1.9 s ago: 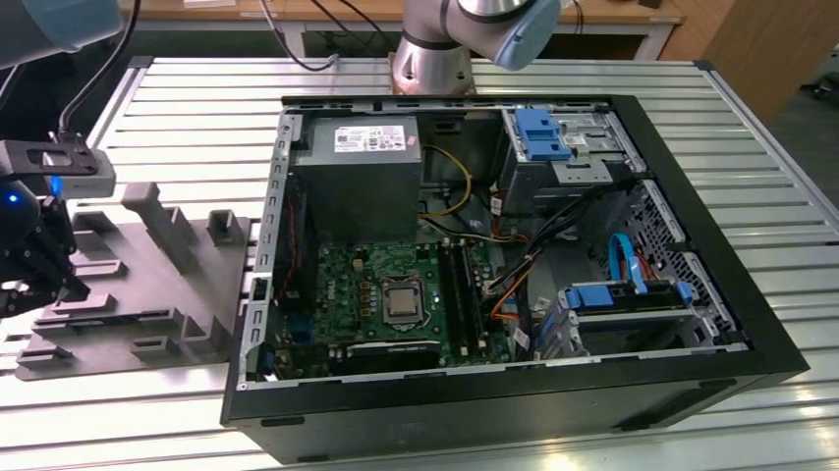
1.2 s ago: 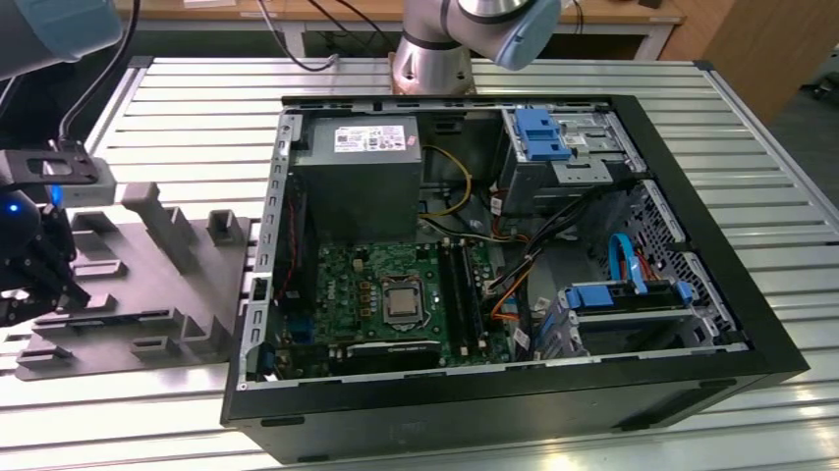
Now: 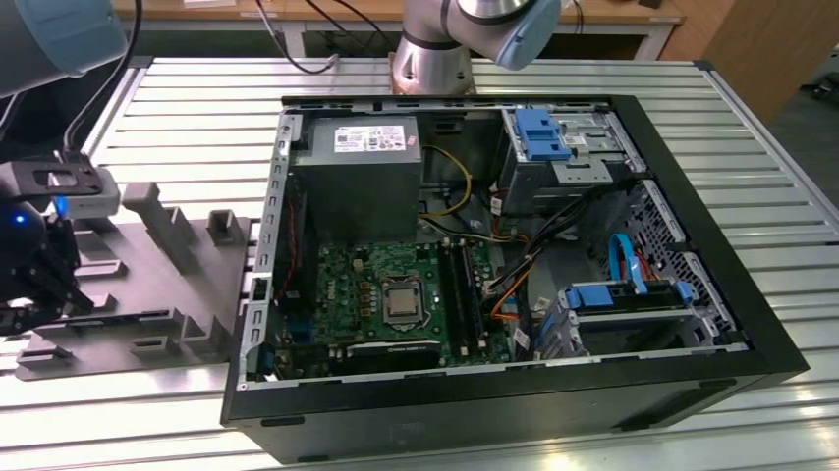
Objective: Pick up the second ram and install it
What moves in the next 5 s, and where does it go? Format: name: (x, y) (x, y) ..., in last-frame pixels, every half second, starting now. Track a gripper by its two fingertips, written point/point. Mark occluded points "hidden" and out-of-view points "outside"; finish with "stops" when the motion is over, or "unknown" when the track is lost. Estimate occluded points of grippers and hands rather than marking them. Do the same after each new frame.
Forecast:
gripper: (93, 319)/(93, 319) (96, 321)/(96, 321) (98, 323)/(98, 323) (98, 323)/(98, 323) (98, 323)/(98, 323) (99, 321)/(98, 326) (102, 312)/(95, 334) stops

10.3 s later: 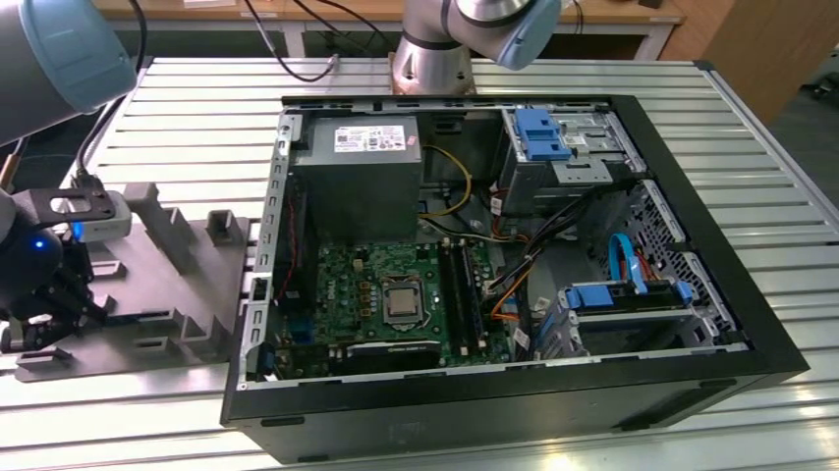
RAM stick: (105, 322) (105, 322) (105, 322) (103, 321) (98, 320) (96, 318) (96, 318) (95, 318) (93, 316) (87, 312) (80, 306)
gripper: (107, 328)/(107, 329) (107, 328)/(106, 330) (107, 329)/(106, 330) (107, 329)/(106, 330) (103, 326)/(103, 327) (102, 325)/(102, 326) (102, 325)/(101, 326) (102, 325)/(101, 326) (99, 323)/(99, 324) (94, 319)/(93, 320) (87, 313)/(86, 315)

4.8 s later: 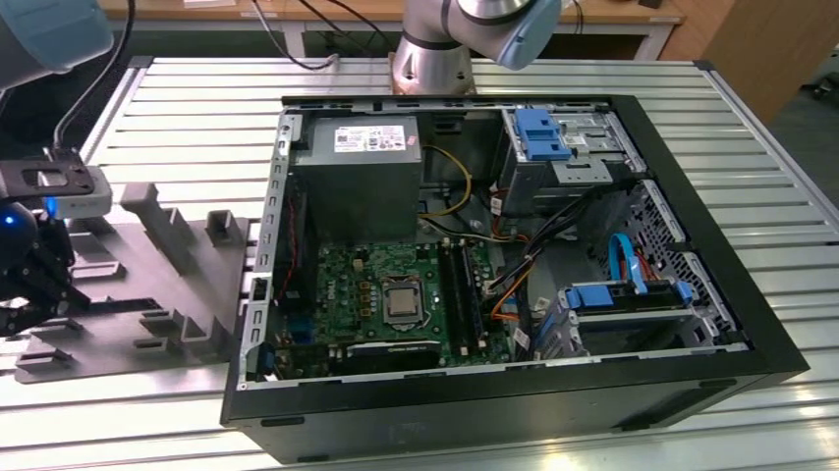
RAM stick: (83, 309) (76, 302) (67, 295) (58, 288) (48, 279) (37, 270) (27, 259) (20, 246) (14, 232) (7, 219) (2, 209)
gripper: (90, 316)/(89, 317) (82, 310)/(82, 311) (73, 303)/(73, 304) (64, 296)/(63, 297) (54, 288)/(54, 290) (43, 280)/(42, 281) (30, 270)/(29, 271) (16, 258)/(15, 260) outside outside outside

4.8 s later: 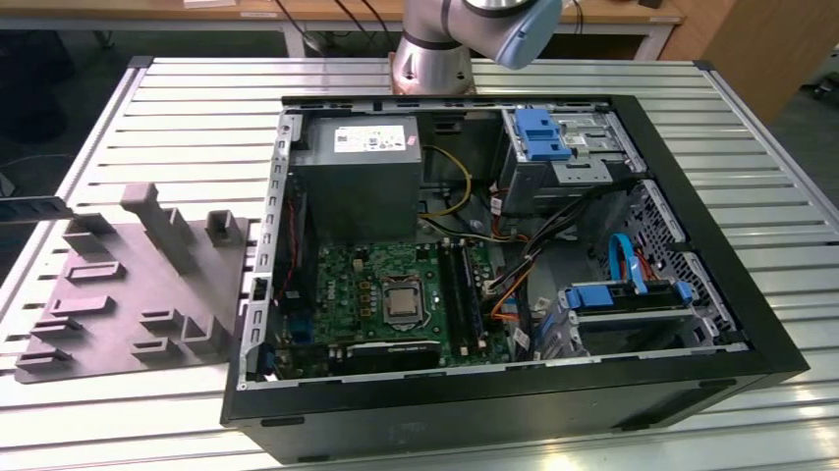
RAM stick: (3, 211) (2, 205) (2, 200) (2, 195) (1, 190) (7, 189) (13, 189) (19, 189) (31, 188) (52, 188) (74, 187)
gripper: outside outside outside outside outside outside outside (4, 203)/(4, 205) (26, 202)/(25, 204) (48, 201)/(47, 203) (70, 200)/(70, 202)

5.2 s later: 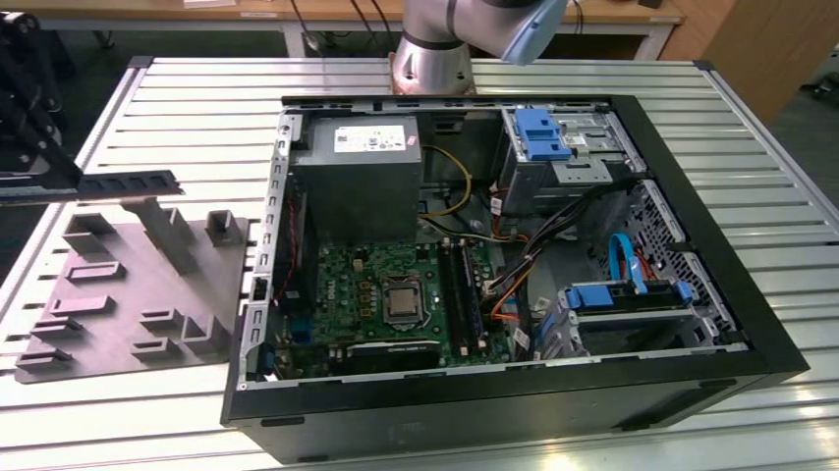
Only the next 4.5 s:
RAM stick: (83, 187) (101, 187) (118, 187) (138, 187) (161, 187) (170, 187) (178, 187) (186, 187) (196, 187) (202, 187)
gripper: (80, 200)/(79, 202) (98, 199)/(97, 201) (116, 199)/(116, 201) (137, 199)/(136, 201) (156, 199)/(156, 201) (168, 199)/(167, 201) (175, 199)/(175, 201) (184, 199)/(184, 200) (194, 199)/(194, 200) (204, 198)/(204, 200)

